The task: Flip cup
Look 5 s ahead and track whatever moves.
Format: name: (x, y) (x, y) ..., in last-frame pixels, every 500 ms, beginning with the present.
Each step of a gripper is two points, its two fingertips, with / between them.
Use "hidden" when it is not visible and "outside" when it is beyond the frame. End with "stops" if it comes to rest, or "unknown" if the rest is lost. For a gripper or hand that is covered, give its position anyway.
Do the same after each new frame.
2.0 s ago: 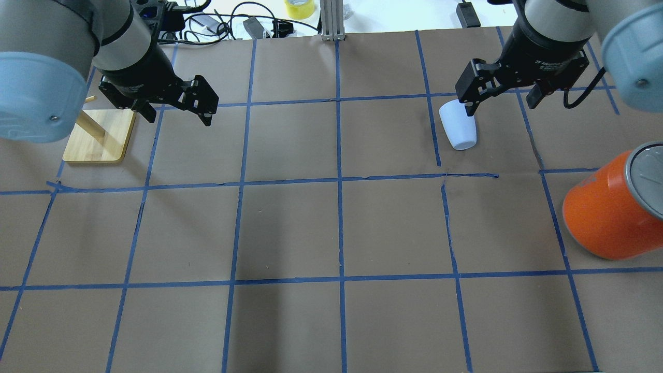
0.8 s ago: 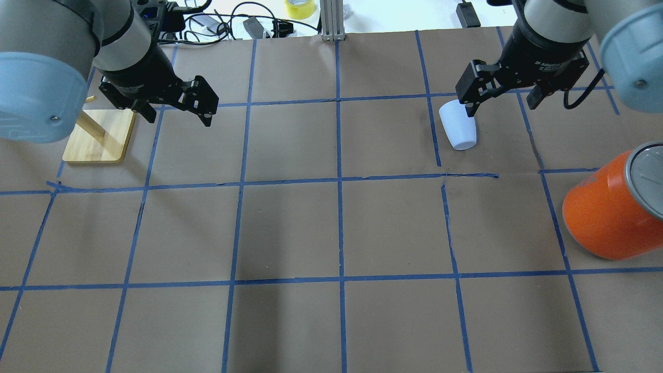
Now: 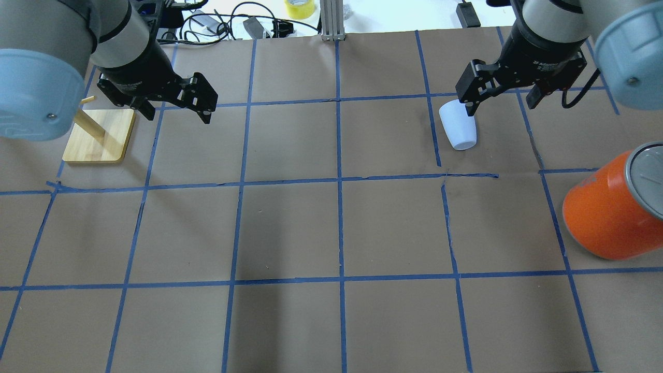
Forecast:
pale blue cup: (458, 125) (458, 125) (458, 125) (458, 125) (458, 125) (456, 124) (450, 120) (444, 116) (415, 109) (377, 114) (338, 124)
robot's right gripper: (470, 111)/(526, 105) (459, 114)/(507, 109) (450, 118)/(492, 112) (448, 122)/(484, 117) (447, 128)/(483, 125) (446, 125)/(480, 122) (443, 122)/(472, 120) (437, 114)/(466, 112) (398, 104)/(427, 98) (357, 114)/(382, 98) (331, 132)/(343, 105)

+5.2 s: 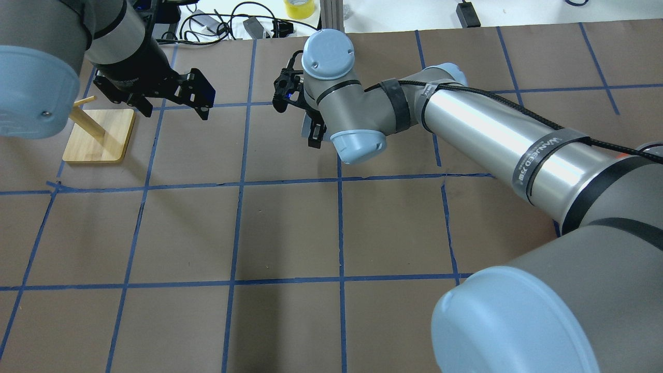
pale blue cup: (324, 128) (316, 140) (307, 151) (304, 155) (303, 157) (302, 157) hidden hidden (302, 157) stops
robot's left gripper: (153, 113)/(204, 115) (153, 113)/(204, 115) (153, 113)/(204, 115) (153, 113)/(205, 115) (153, 113)/(205, 115) (153, 113)/(205, 115) (153, 112)/(204, 113) (153, 112)/(204, 113) (172, 124)/(218, 124) (222, 144)/(255, 135) (262, 149)/(286, 134)
robot's right gripper: (318, 139)/(325, 111) (302, 150)/(300, 121) (302, 161)/(301, 132) (298, 167)/(298, 139) (298, 171)/(298, 143) (296, 175)/(296, 143) (289, 167)/(290, 132) (298, 144)/(314, 110) (352, 109)/(384, 86) (428, 80)/(471, 71) (483, 87)/(535, 84)

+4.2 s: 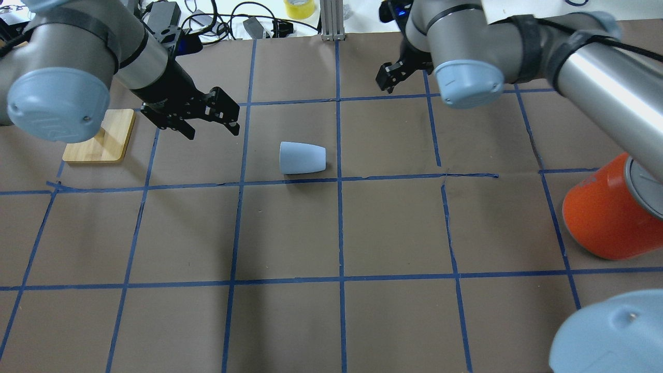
pale blue cup: (302, 157) (302, 157) (302, 157) (304, 157) (303, 146) (288, 118) (231, 100) (192, 104) (191, 113) (193, 122) (195, 127)
robot's left gripper: (196, 136)/(236, 131) (243, 148)/(272, 135) (272, 150)/(293, 134) (286, 152)/(304, 140) (299, 133)/(301, 131) (290, 102)/(292, 101) (237, 83)/(239, 83) (202, 91)/(204, 91) (204, 108)/(206, 108) (201, 114)/(207, 114) (172, 100)/(208, 103)
robot's right gripper: (393, 87)/(430, 71) (453, 81)/(500, 76) (493, 93)/(548, 91) (509, 95)/(565, 94) (505, 96)/(561, 96) (484, 99)/(540, 96) (473, 99)/(528, 97) (461, 102)/(516, 101) (463, 112)/(517, 110) stops

